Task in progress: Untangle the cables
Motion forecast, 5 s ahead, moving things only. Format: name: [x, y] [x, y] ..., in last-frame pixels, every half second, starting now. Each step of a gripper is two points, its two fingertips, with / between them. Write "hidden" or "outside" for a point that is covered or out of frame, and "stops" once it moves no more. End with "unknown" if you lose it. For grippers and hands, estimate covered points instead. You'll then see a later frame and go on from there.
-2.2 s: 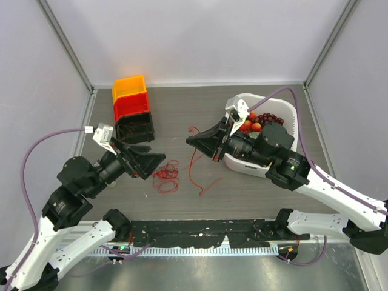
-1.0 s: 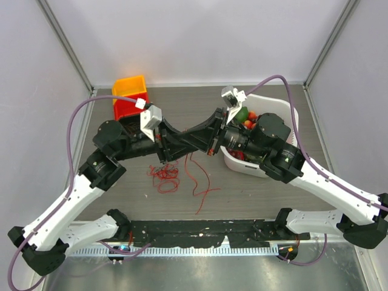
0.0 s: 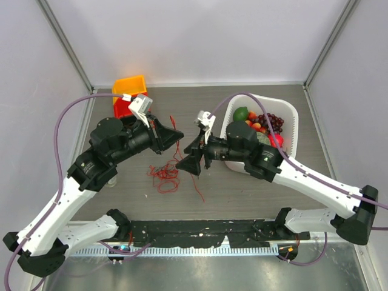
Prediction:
red cable: [187, 159] [195, 167] [195, 175] [193, 179] [188, 171] [188, 156] [191, 147] [191, 151] [190, 155] [176, 151] [149, 140]
robot's left gripper: [182, 133]/[183, 133] [194, 144]/[194, 144] [197, 153]/[197, 154] [194, 159]/[194, 160] [192, 156]/[192, 157] [179, 144]/[179, 145] [157, 152]/[168, 164] [174, 130]/[189, 140] [194, 142]/[199, 144] [193, 142]/[194, 142] [147, 128]/[148, 128]
robot's right gripper: [177, 165]/[184, 151] [177, 173]/[179, 161] [183, 183]/[180, 171] [184, 188]/[179, 174] [177, 176]/[177, 175] [173, 139]/[174, 138] [194, 129]/[195, 129] [199, 135]/[200, 135] [196, 139]/[196, 139] [194, 143]/[196, 141] [204, 139]/[220, 130]

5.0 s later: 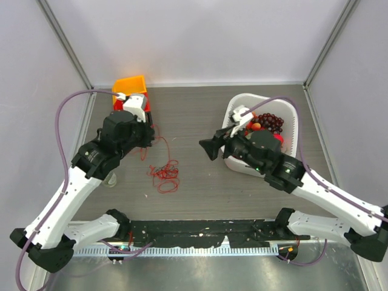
red cable: [153, 142] [127, 125] [125, 115] [128, 112] [130, 111] [131, 111] [127, 116] [122, 121] [119, 123] [119, 125] [119, 127]
robot's left gripper: [152, 130]/[153, 130] [92, 92]/[93, 92] [115, 101]/[116, 101] [138, 106]/[138, 106] [137, 108]/[138, 107] [138, 108]/[139, 108] [131, 109]/[140, 104] [103, 112]/[117, 99] [104, 120]/[110, 103] [103, 126]/[111, 118] [105, 127]/[113, 121]
robot's right gripper: [201, 141]/[216, 131] [213, 143]/[228, 135] [221, 149]/[236, 140] [223, 151]/[238, 142] [224, 151]/[239, 142] [219, 152]/[234, 144] [216, 153]/[231, 144] [216, 155]/[230, 146] [216, 156]/[230, 147] [215, 157]/[229, 147] [213, 157]/[227, 147]

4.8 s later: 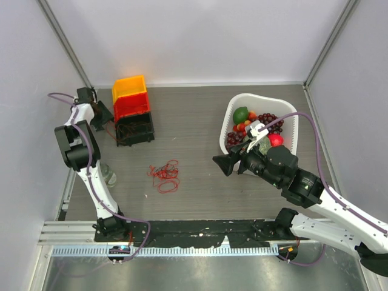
red cable: [119, 127] [119, 126] [118, 116] [123, 106] [129, 105] stops
robot's left gripper: [104, 129]/[114, 121] [108, 125]/[110, 124] [102, 119]/[103, 119] [116, 100]/[117, 100] [130, 96]/[131, 95] [137, 96]/[137, 96] [130, 109]/[131, 109] [128, 112]/[136, 104] [112, 99]/[124, 88] [114, 100]/[126, 92] [124, 95]/[124, 95]

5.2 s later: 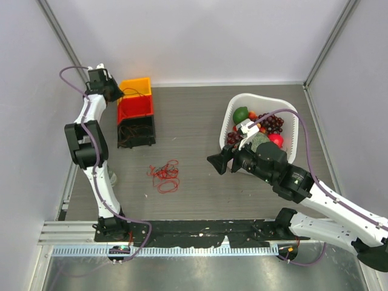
red cable: [167, 183] [167, 183] [167, 183] [167, 183] [167, 183] [167, 183] [167, 183] [167, 183] [174, 180] [186, 176] [182, 178]
red cable: [164, 172] [164, 172] [164, 172] [164, 172] [164, 172] [164, 172] [165, 172] [166, 172] [175, 158] [187, 131] [177, 140]
thin black cable: [167, 170] [167, 170] [167, 170] [167, 170] [167, 170] [167, 170] [167, 169] [169, 166] [174, 152] [182, 126] [181, 129]
robot's left gripper: [124, 94]/[124, 94] [122, 99]/[122, 99] [129, 103]/[129, 103] [132, 111]/[133, 110] [118, 99]/[129, 92] [139, 128]/[152, 122] [149, 166]/[161, 164] [154, 171]/[162, 169] [174, 138]/[174, 138] [174, 116]/[174, 117] [177, 118]/[177, 118]
robot's right gripper: [208, 157]/[222, 149] [211, 157]/[224, 148] [210, 157]/[224, 149] [209, 158]/[222, 149] [209, 158]/[222, 149] [205, 163]/[218, 155] [181, 184]/[191, 178] [178, 183]/[188, 178] [183, 179]/[196, 172] [187, 140]/[203, 127] [184, 151]/[193, 142]

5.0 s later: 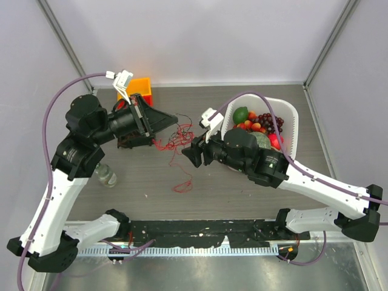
red cable: [182, 178] [185, 177] [188, 180] [193, 179] [194, 181] [194, 181] [194, 181] [194, 181] [196, 180] [169, 113] [139, 101]
red cable: [176, 139] [182, 144] [182, 141] [146, 115] [173, 110] [148, 182] [159, 190] [161, 188] stops
thin black cable: [181, 129] [182, 131] [181, 126] [133, 102] [165, 106] [152, 170] [168, 186] stops
robot's left gripper: [177, 118]/[178, 118] [174, 119]/[174, 119] [171, 111]/[171, 112] [107, 87]/[107, 88] [153, 105]/[154, 105] [152, 160]/[152, 160] [159, 171]/[178, 174] [192, 178]/[207, 191] [197, 184]/[199, 185] [168, 110]/[169, 110] [135, 102]/[135, 102]
robot's right gripper: [183, 150]/[194, 140] [183, 152]/[193, 144] [192, 141]/[192, 141] [205, 159]/[205, 159] [198, 152]/[206, 150] [194, 174]/[204, 168] [204, 167]/[213, 161] [234, 157]/[243, 151] [245, 159]/[254, 154] stops

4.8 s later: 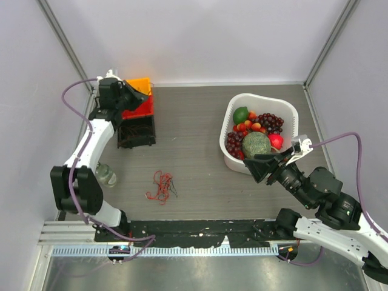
red cable: [141, 98] [136, 105] stops
red cable: [161, 187] [161, 187] [161, 187] [161, 187] [161, 188] [162, 188] [168, 163] [154, 146] [131, 139] [78, 127] [85, 124]
thin black cable: [170, 186] [170, 186] [170, 186] [170, 186] [170, 186] [171, 186] [179, 176] [202, 166] [207, 158] [246, 165] [210, 180]
robot's left gripper: [147, 97]/[147, 97] [128, 108]/[132, 102] [130, 122]/[139, 111] [143, 178]/[154, 172] [156, 183]/[164, 179] [160, 178]/[166, 176] [154, 148]/[154, 148] [110, 108]/[111, 108] [78, 112]/[79, 112] [61, 113]/[62, 113] [74, 93]/[75, 92]
robot's right gripper: [244, 159]/[253, 154] [243, 160]/[252, 155] [214, 167]/[223, 162] [175, 192]/[183, 187] [169, 196]/[171, 195] [174, 198]/[174, 198] [187, 195]/[187, 195] [225, 189]/[225, 189] [243, 178]/[243, 178] [254, 172]/[254, 172] [219, 183]/[219, 183]

